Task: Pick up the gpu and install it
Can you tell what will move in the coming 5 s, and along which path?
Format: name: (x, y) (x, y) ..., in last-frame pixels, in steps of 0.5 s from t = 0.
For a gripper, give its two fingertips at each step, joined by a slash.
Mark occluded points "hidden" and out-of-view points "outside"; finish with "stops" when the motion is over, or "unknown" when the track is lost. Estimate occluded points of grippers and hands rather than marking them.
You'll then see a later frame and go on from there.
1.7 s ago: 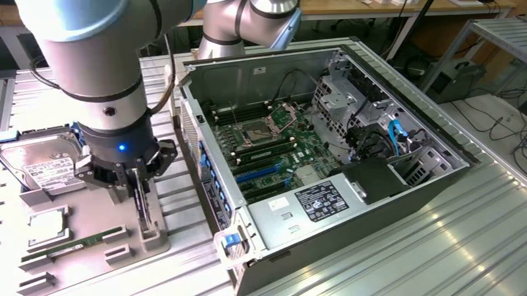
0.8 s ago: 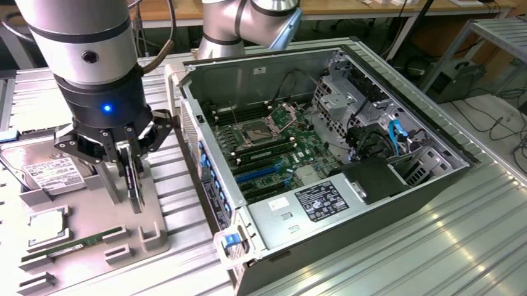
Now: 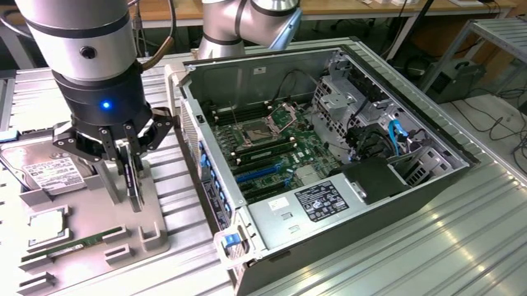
graphics card: (131, 177) (130, 176) (130, 175) (129, 173) (129, 172) (129, 171) (128, 170) (128, 169) (127, 168) stops
gripper: (138, 166)/(125, 169) (137, 166)/(124, 169) (137, 164)/(124, 167) (136, 162)/(123, 165) (136, 161)/(123, 164) (136, 160)/(122, 163) (135, 159)/(122, 162) (135, 158)/(121, 161) (134, 157)/(121, 160) stops

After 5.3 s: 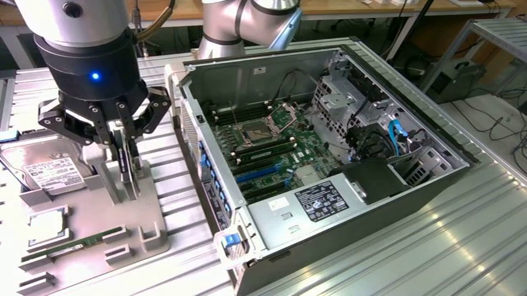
graphics card: (127, 164) (126, 162) (125, 160) (125, 159) (124, 157) (124, 156) (124, 154) (123, 153) (123, 152) stops
gripper: (133, 152)/(119, 155) (132, 151)/(118, 154) (132, 150)/(118, 153) (131, 148)/(117, 151) (131, 147)/(117, 150) (131, 145)/(116, 148) (130, 144)/(116, 147) (130, 143)/(115, 146) (129, 141)/(115, 144) stops

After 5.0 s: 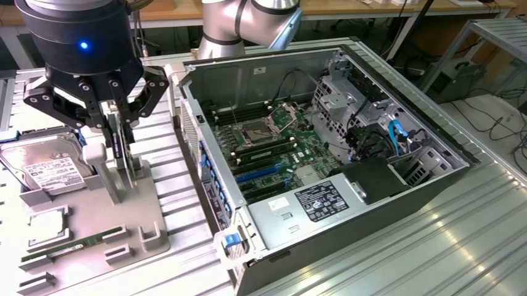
graphics card: (121, 149) (121, 147) (120, 146) (119, 144) (118, 142) (117, 139) (116, 136) (116, 133) (114, 130) (113, 127) (111, 122)
gripper: (128, 139)/(114, 142) (128, 137)/(113, 140) (127, 136)/(112, 139) (127, 134)/(112, 136) (126, 132)/(111, 134) (125, 129)/(110, 132) (124, 126)/(108, 129) (123, 123)/(107, 126) (122, 120)/(106, 123) (121, 117)/(105, 119) (119, 112)/(103, 114)

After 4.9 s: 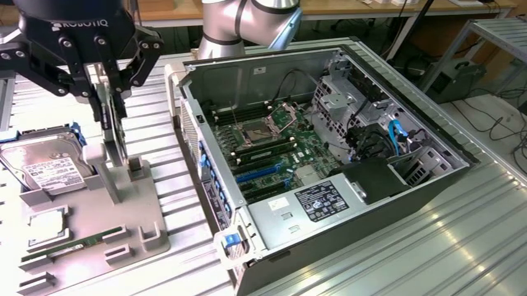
graphics card: (111, 123) (110, 119) (109, 116) (108, 113) (109, 113) (111, 113) (113, 112) (114, 112) (117, 111) (120, 111) (123, 111)
gripper: (120, 113)/(103, 115) (118, 108)/(101, 111) (118, 107)/(101, 110) (117, 104)/(100, 107) (117, 104)/(100, 107) (118, 104)/(101, 107) (121, 104)/(104, 106) (123, 103)/(106, 106) (125, 103)/(109, 106) (128, 103)/(112, 105) (131, 102)/(114, 105)

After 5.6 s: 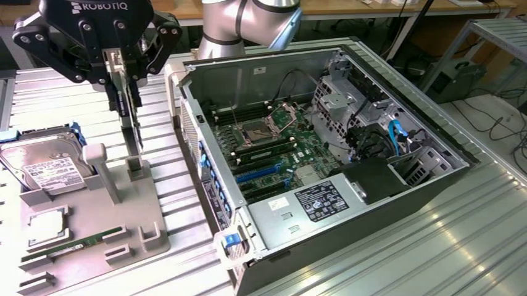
graphics card: (127, 110) (130, 110) (134, 109) (137, 109) (141, 108) (145, 108) (147, 107) (150, 107) (154, 106) (157, 106) (160, 105)
gripper: (134, 102)/(117, 105) (137, 102)/(121, 104) (140, 101)/(124, 104) (144, 100)/(128, 103) (147, 100)/(131, 103) (150, 100)/(135, 102) (153, 99)/(138, 102) (156, 99)/(140, 101) (159, 98)/(144, 101) (162, 98)/(147, 100) (165, 97)/(150, 100)

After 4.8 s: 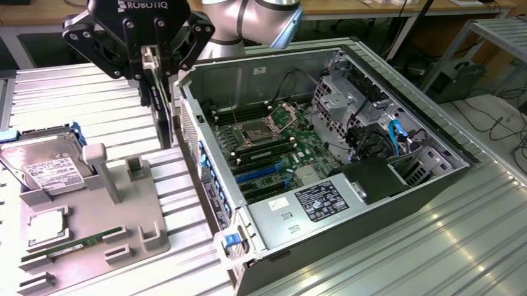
graphics card: (158, 105) (162, 105) (166, 104) (169, 103) (173, 103) (176, 102) (181, 101) (185, 101) (189, 100) (191, 99) (194, 99)
gripper: (164, 98)/(148, 100) (167, 97)/(152, 99) (170, 96)/(155, 99) (173, 96)/(158, 98) (177, 95)/(162, 98) (181, 95)/(166, 97) (184, 94)/(169, 97) (188, 94)/(174, 96) (192, 93)/(178, 95) (195, 93)/(181, 95) (197, 93)/(183, 95)

